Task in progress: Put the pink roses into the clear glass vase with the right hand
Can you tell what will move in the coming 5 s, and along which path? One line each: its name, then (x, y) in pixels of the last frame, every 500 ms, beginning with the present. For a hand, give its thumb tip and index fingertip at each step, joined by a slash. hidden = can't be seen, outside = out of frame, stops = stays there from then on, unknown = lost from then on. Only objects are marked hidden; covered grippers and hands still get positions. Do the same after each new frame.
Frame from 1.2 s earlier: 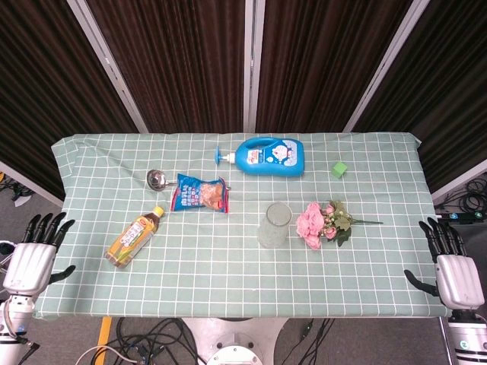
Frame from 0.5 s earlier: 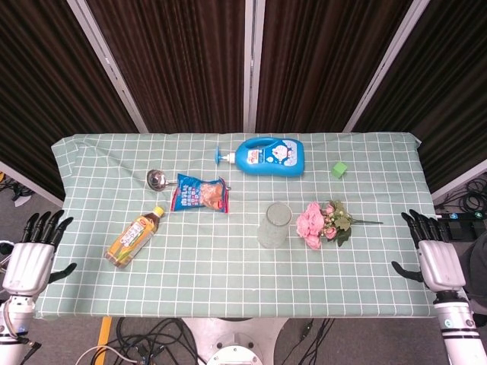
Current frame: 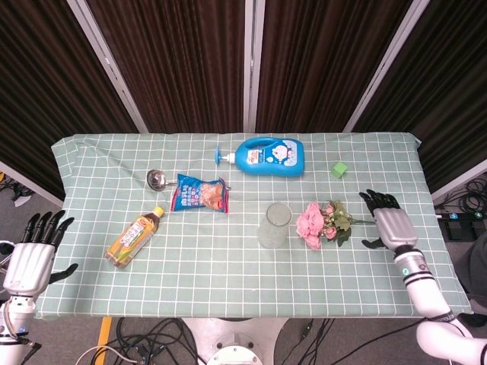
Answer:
pink rose bouquet: (327, 224) (327, 224) (327, 224) (332, 223) (338, 222) (337, 192) (325, 173) (308, 179) (295, 183) (284, 191) (275, 200)
left robot hand: (77, 265)/(73, 218) (77, 263)/(73, 216) (75, 262)/(71, 216) (74, 262)/(69, 216) (73, 262)/(68, 216) (76, 262)/(71, 214) (77, 261)/(73, 214) (73, 260)/(67, 213) (69, 259)/(63, 213) (65, 260)/(58, 212) (63, 260)/(55, 214)
right robot hand: (362, 241)/(360, 193) (333, 237)/(326, 193) (321, 236)/(311, 196) (322, 230)/(316, 199) (326, 223)/(326, 202) (335, 190)/(332, 170) (326, 168)/(321, 143) (305, 174)/(299, 149) (291, 180)/(284, 156) (281, 189)/(271, 165) (274, 199)/(262, 175)

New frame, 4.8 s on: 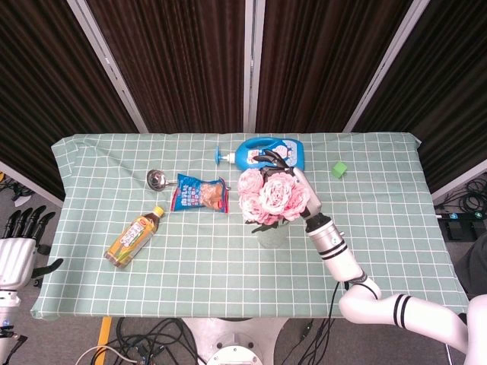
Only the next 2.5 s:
pink rose bouquet: (273, 199) (278, 202) (276, 204) (283, 217) stops
left robot hand: (62, 260)/(55, 213) (63, 261)/(56, 214) (64, 262)/(57, 214) (66, 261)/(60, 214) (69, 261)/(63, 215) (72, 262)/(65, 215)
right robot hand: (272, 198)/(260, 173) (276, 202)/(266, 176) (279, 208)/(267, 177) (308, 223)/(309, 167) (367, 237)/(370, 182) (409, 244)/(409, 195)

